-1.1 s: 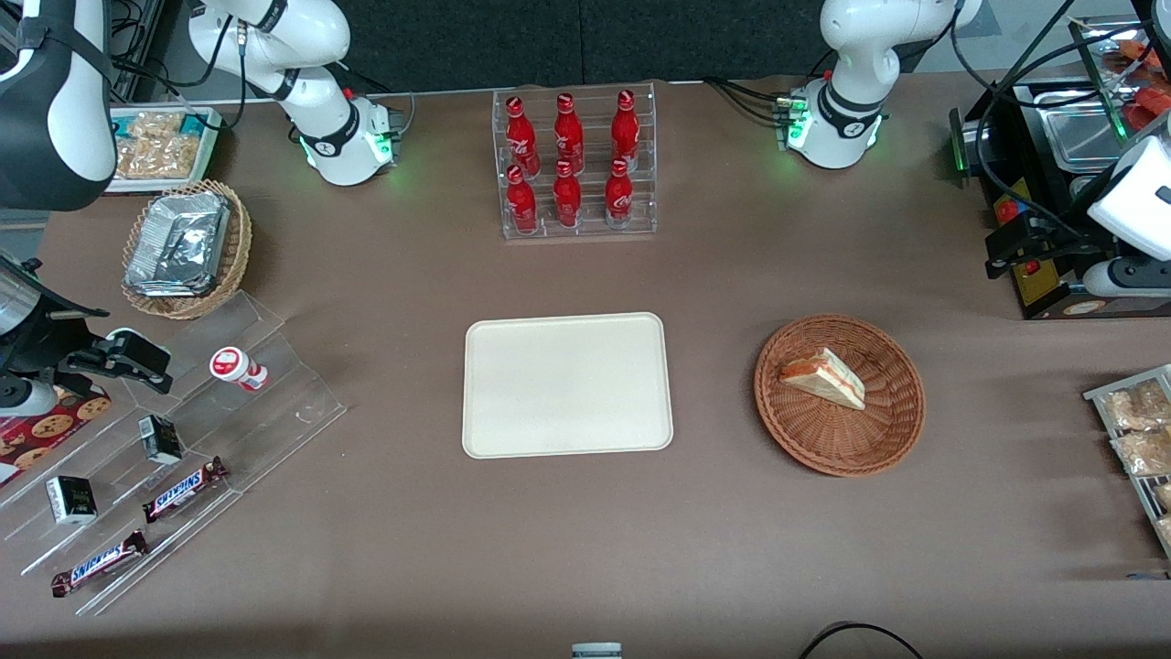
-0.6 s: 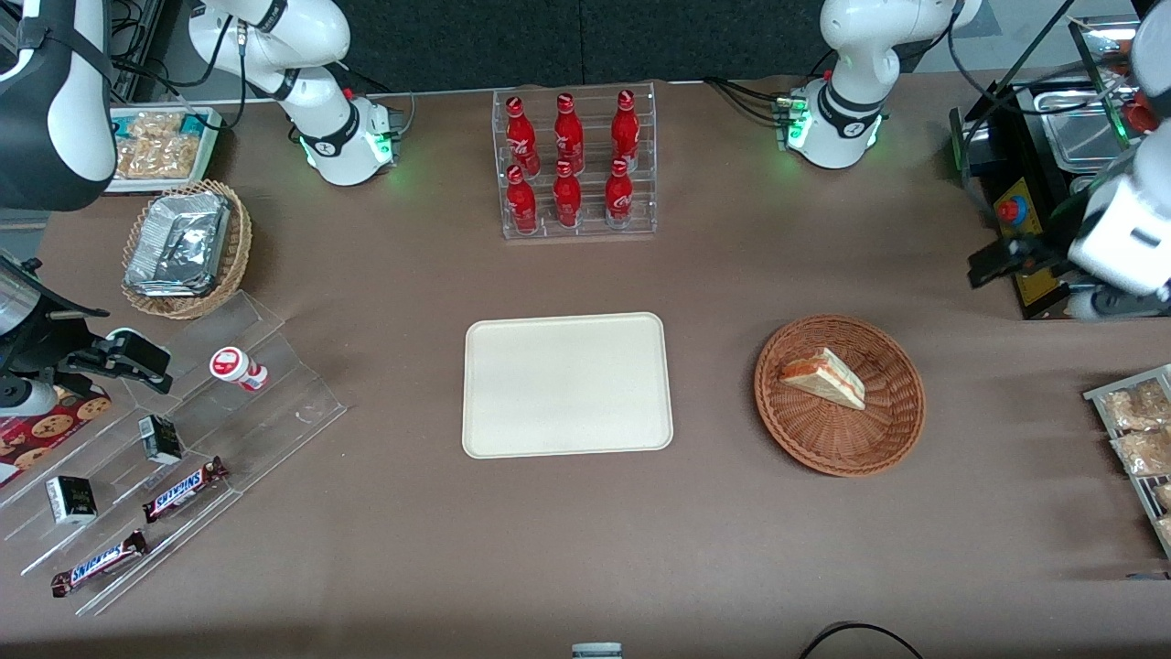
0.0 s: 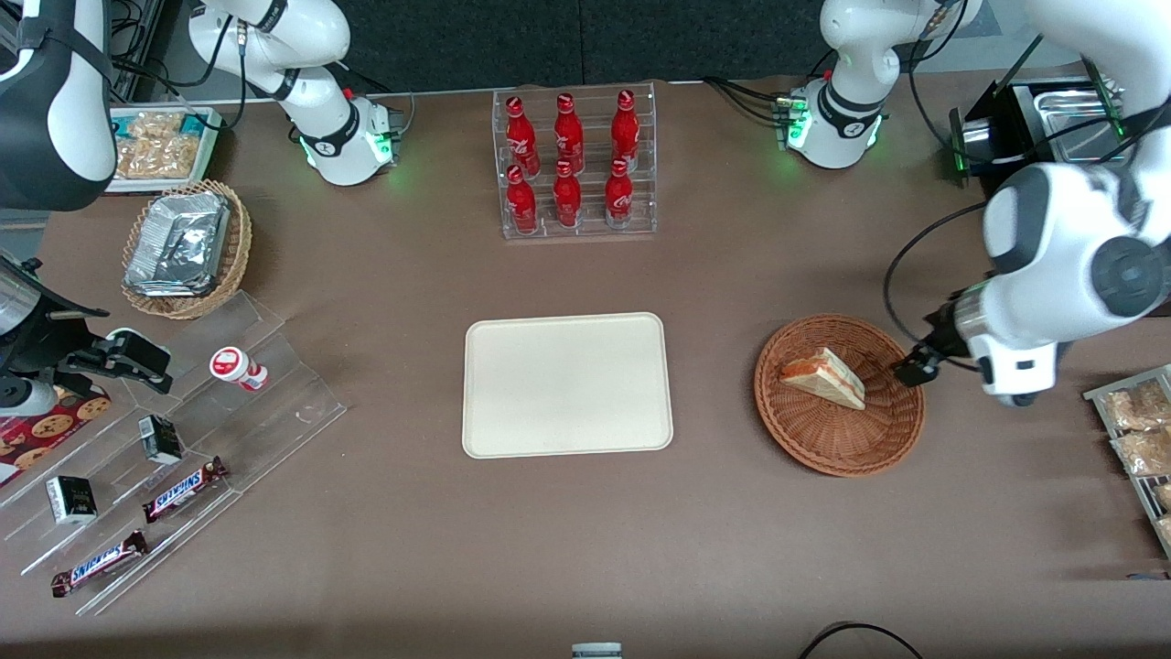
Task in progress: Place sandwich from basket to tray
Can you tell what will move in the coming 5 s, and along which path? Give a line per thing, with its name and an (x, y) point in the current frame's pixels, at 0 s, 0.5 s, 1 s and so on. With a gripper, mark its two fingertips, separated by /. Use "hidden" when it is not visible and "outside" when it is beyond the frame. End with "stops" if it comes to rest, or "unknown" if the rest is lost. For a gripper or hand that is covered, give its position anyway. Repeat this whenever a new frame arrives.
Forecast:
triangular sandwich: (825, 377) (825, 377) (825, 377) (822, 378) (812, 380) (700, 372) (607, 367) (572, 375) (565, 386) stops
gripper: (894, 370)/(925, 325) (838, 393)/(855, 346) (823, 396)/(835, 351) (817, 391)/(823, 366) (804, 382)/(810, 367) (692, 358)/(699, 351) (577, 345)/(586, 342) (564, 362)/(573, 361) (559, 379)/(575, 378) (550, 381)/(599, 372) (675, 388)/(733, 379)

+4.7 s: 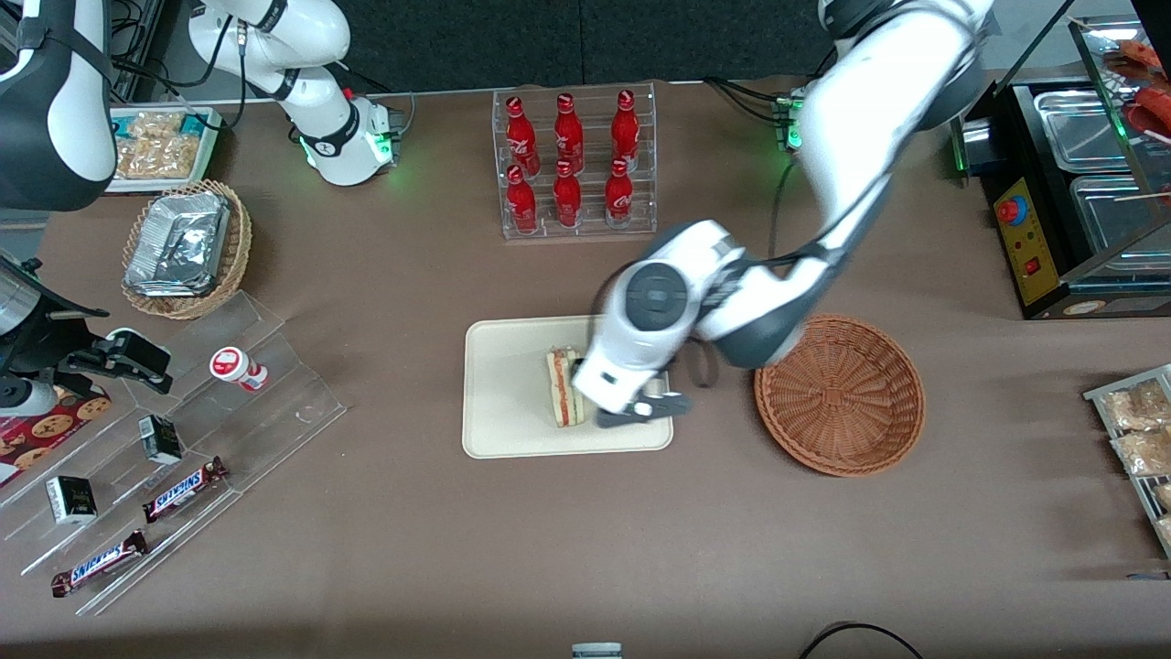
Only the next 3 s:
gripper: (590, 383)/(645, 374) (743, 383)/(802, 376) (903, 339)/(966, 332) (969, 273)/(1041, 264) (982, 265)/(1057, 255) stops

